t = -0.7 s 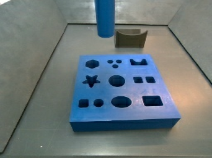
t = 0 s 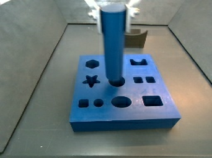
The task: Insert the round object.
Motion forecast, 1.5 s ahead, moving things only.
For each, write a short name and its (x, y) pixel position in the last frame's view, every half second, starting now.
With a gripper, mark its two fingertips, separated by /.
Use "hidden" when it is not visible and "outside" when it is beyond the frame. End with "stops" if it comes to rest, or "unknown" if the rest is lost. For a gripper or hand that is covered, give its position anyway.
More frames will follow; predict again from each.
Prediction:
blue round cylinder: (114, 42) (116, 47) (122, 51) (118, 52)
robot gripper: (100, 33)/(128, 32) (103, 40)/(130, 39) (111, 44)/(135, 44) (106, 46)/(131, 46)

